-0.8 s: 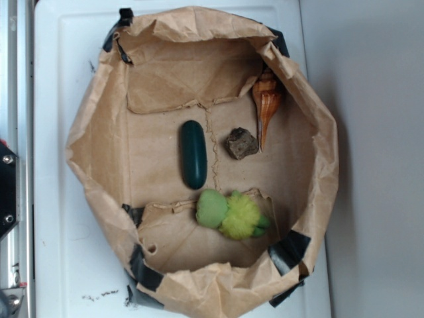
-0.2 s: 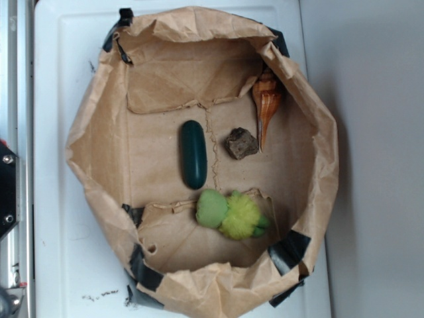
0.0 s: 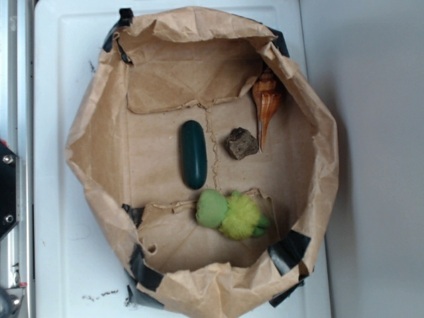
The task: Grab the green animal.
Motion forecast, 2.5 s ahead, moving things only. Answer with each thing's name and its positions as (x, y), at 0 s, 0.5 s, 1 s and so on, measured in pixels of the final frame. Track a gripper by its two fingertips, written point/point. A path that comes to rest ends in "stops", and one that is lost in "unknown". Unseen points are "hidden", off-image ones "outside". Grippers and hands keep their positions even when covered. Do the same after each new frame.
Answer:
black robot gripper: outside (83, 282)/(123, 182) (171, 285)/(222, 182) (191, 279)/(233, 186) (211, 272)/(245, 190) (231, 266)/(256, 195)

